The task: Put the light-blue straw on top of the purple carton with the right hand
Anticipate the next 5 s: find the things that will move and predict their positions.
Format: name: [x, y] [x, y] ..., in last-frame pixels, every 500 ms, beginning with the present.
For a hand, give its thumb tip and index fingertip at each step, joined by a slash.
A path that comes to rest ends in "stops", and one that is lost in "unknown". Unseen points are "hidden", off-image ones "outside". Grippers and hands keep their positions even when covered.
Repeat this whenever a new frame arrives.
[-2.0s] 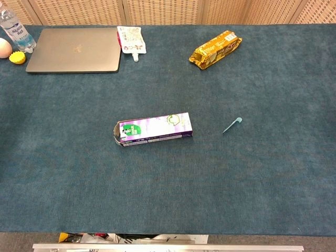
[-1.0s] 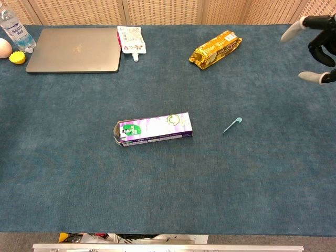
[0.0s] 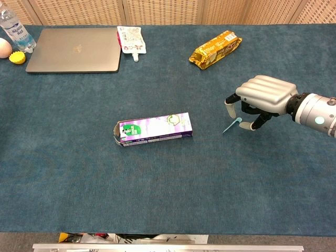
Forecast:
light-blue straw: [233, 125] [233, 125] [233, 125] [233, 125] [231, 124] [227, 123] [207, 117] [182, 118] [170, 117] [168, 117] [168, 120]
right robot hand: [240, 125]/[233, 117] [238, 127]/[232, 120] [231, 128]/[227, 123] [229, 128]/[227, 125] [228, 128]/[228, 125] [225, 126]/[226, 123] [205, 119]/[206, 115] [178, 118]/[180, 114] [165, 115]/[167, 112] [163, 117]/[165, 113] [164, 119]/[164, 115]

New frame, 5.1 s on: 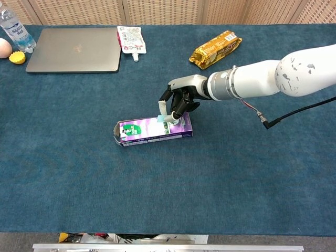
right robot hand: [164, 119]/[164, 115] [163, 122]/[162, 117] [171, 114]/[169, 109] [181, 115]/[179, 115] [176, 118]/[174, 119] [176, 117]/[174, 119] [180, 118]/[177, 122] [184, 109]/[177, 119] [181, 114]/[174, 126] [185, 117]/[178, 128] [189, 118]/[181, 129]

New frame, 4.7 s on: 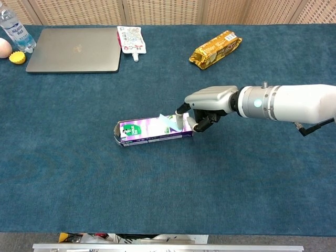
light-blue straw: [171, 123] [173, 123] [174, 123] [175, 123] [175, 122] [175, 122] [175, 122] [175, 122] [172, 124] [167, 125] [165, 127]

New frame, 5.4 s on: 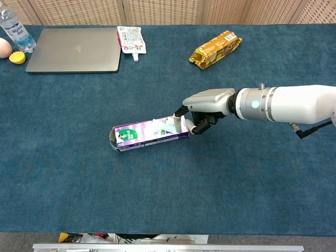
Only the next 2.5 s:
right robot hand: [186, 120]/[178, 132] [186, 114]/[178, 126] [235, 74]/[221, 80] [316, 56]/[296, 57] outside [333, 77]/[317, 52]

